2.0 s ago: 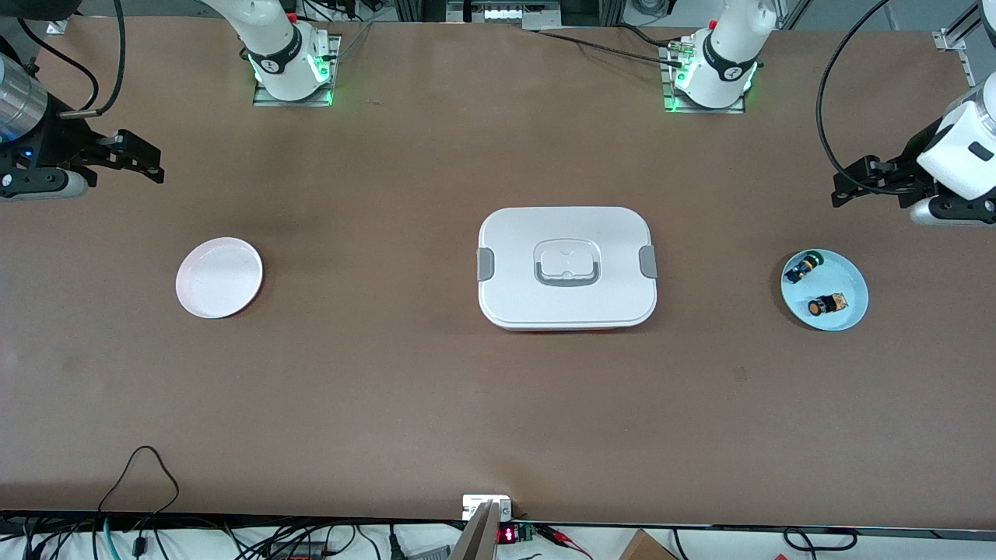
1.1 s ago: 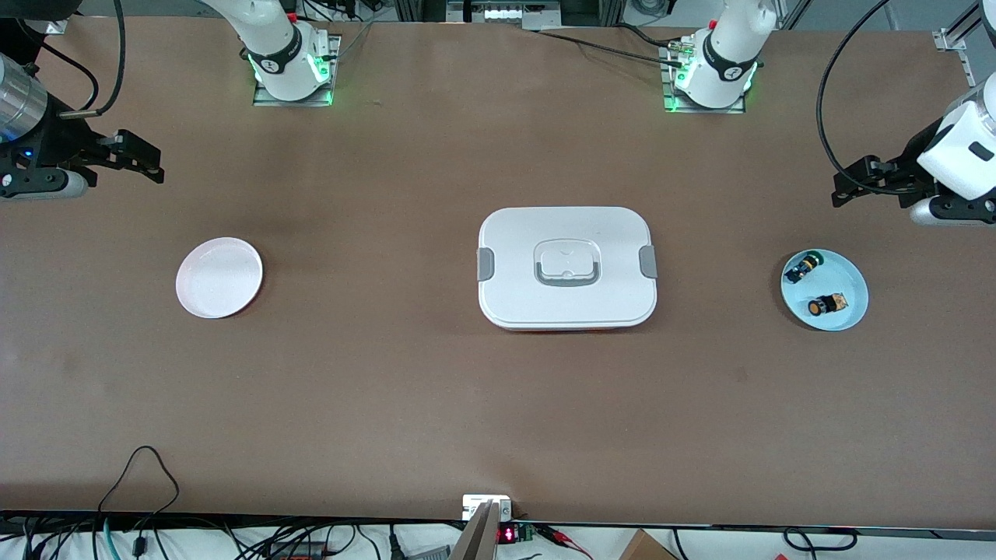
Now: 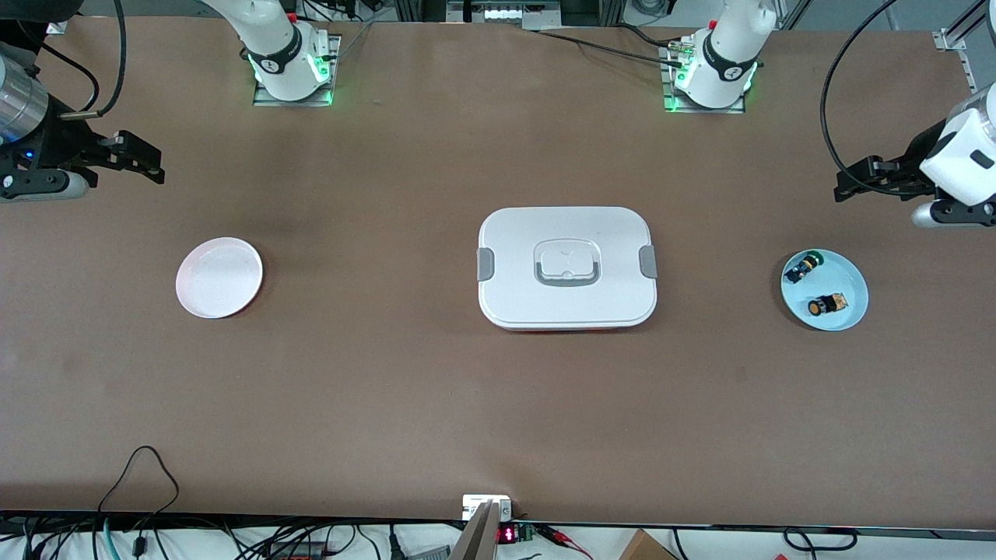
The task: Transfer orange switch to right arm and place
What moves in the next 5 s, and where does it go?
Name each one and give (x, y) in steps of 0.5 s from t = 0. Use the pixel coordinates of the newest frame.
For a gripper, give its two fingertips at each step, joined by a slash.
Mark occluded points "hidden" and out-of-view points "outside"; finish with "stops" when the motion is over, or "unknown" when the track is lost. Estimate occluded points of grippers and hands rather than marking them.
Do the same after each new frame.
orange and black switch: (826, 305) (826, 305) (826, 305) (826, 305) (826, 305) (826, 305) (826, 305) (826, 304) (827, 298) (818, 287) (783, 274)
robot's left gripper: (838, 196)/(898, 195) (844, 210)/(901, 207) (863, 241)/(918, 237) (863, 287)/(908, 278) (836, 306)/(877, 299) (820, 310)/(859, 303) (813, 309)/(851, 302) (811, 307)/(842, 302) (814, 306)/(843, 301) (821, 287)/(851, 283) (789, 273)/(814, 269)

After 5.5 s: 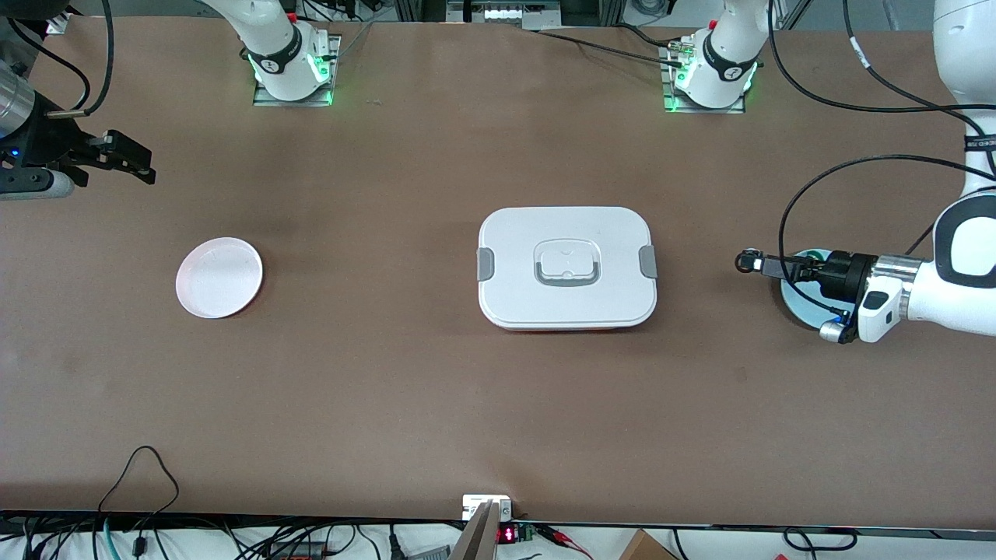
orange and black switch: (749, 261) (690, 246) (644, 234) (599, 223) (564, 222) (533, 222) (508, 216) stops
robot's left gripper: (741, 260)/(756, 259) (684, 235)/(689, 251) (643, 217)/(638, 248) (600, 202)/(591, 244) (553, 197)/(549, 243) (529, 197)/(526, 243) (505, 194)/(504, 240) stops
robot's right gripper: (88, 181)/(149, 179) (88, 180)/(149, 178) (93, 174)/(155, 170) (115, 172)/(175, 166) (172, 182)/(222, 172) (256, 174)/(280, 164) (324, 167)/(330, 164) (387, 157)/(391, 165) (431, 170)/(428, 189) (464, 163)/(463, 187) (494, 181)/(492, 208)

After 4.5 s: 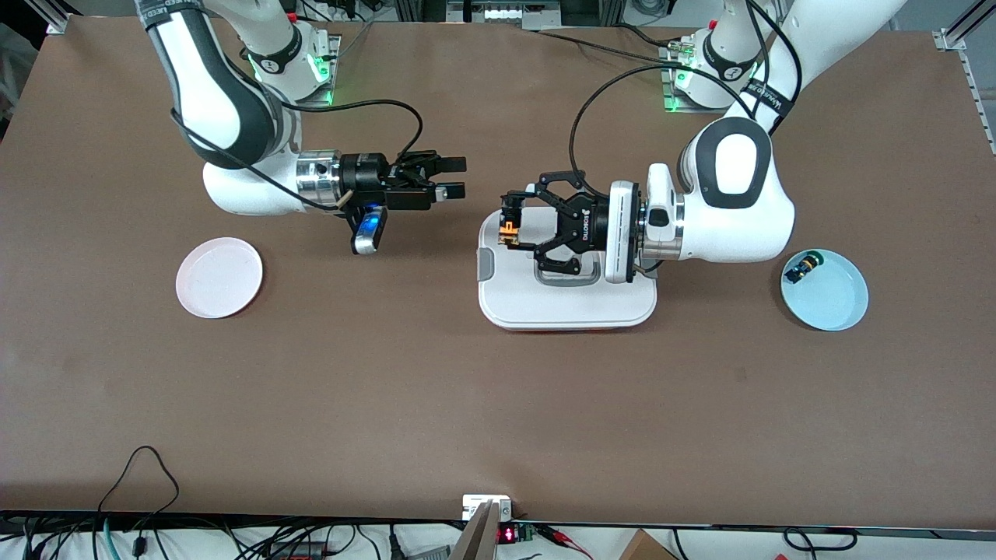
orange and black switch: (510, 219) (510, 219) (510, 219) (503, 212) (493, 202) (492, 202) (487, 194) (484, 189) (484, 185) (483, 177) (483, 167)
robot's left gripper: (508, 197)/(507, 243) (508, 197)/(508, 243) (508, 197)/(508, 243) (504, 193)/(503, 239) (493, 181)/(491, 227) (491, 181)/(490, 226) (486, 176)/(485, 222) (482, 169)/(481, 215) (482, 167)/(480, 213) (477, 154)/(474, 200) (492, 152)/(489, 214)
robot's right gripper: (464, 163)/(463, 187) (494, 182)/(492, 208) (494, 192)/(490, 221) (501, 195)/(496, 224) (503, 204)/(498, 234) (505, 201)/(500, 230) (505, 201)/(500, 229) (499, 197)/(494, 224) (497, 190)/(493, 213) (494, 179)/(495, 189) (496, 172)/(498, 182)

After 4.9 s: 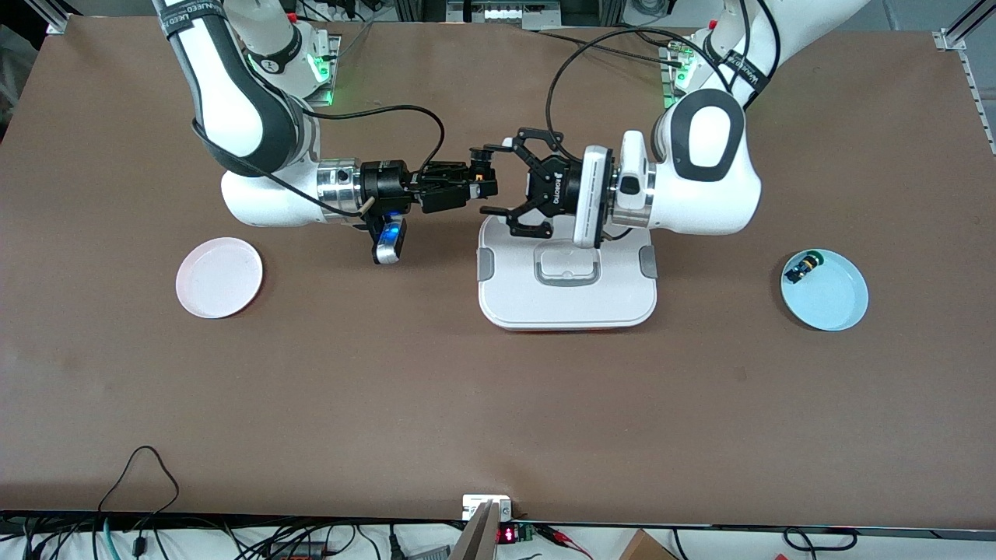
orange and black switch: (482, 171) (472, 157) (424, 153) (361, 153) (305, 160) (243, 191) (217, 228) (219, 248) (217, 262) (217, 271) (219, 277)
robot's left gripper: (482, 152)/(479, 206) (518, 162)/(514, 226) (578, 147)/(567, 210) (625, 127)/(621, 183) (691, 113)/(715, 160) (766, 159)/(819, 185) (832, 186)/(893, 185) (829, 196)/(893, 195) stops
robot's right gripper: (495, 175)/(497, 185) (498, 160)/(500, 168) (455, 155)/(458, 161) (378, 156)/(383, 157) (317, 167)/(327, 160) (250, 209)/(263, 195) (212, 261)/(224, 244) (221, 276)/(230, 259) (211, 283)/(218, 266) (211, 288)/(218, 271) (219, 288)/(225, 271)

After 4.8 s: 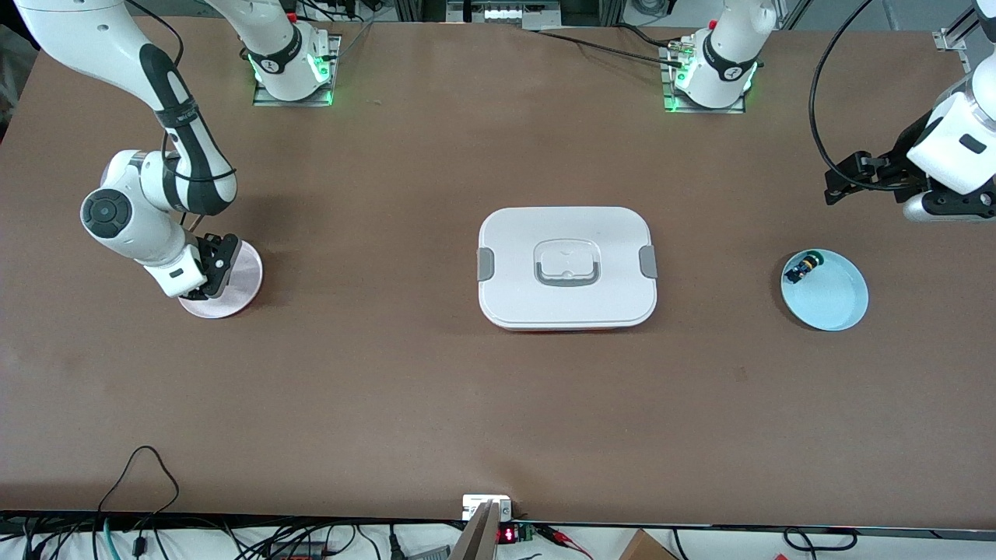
robot's right gripper: (216, 287)/(223, 271) (221, 288)/(228, 272) (211, 298)/(227, 262) (199, 297)/(222, 259) (216, 259)/(252, 228) (234, 237)/(273, 218) (184, 244)/(233, 224) (155, 243)/(206, 235) (132, 225)/(187, 222) (131, 219)/(186, 216) (106, 190)/(164, 186)

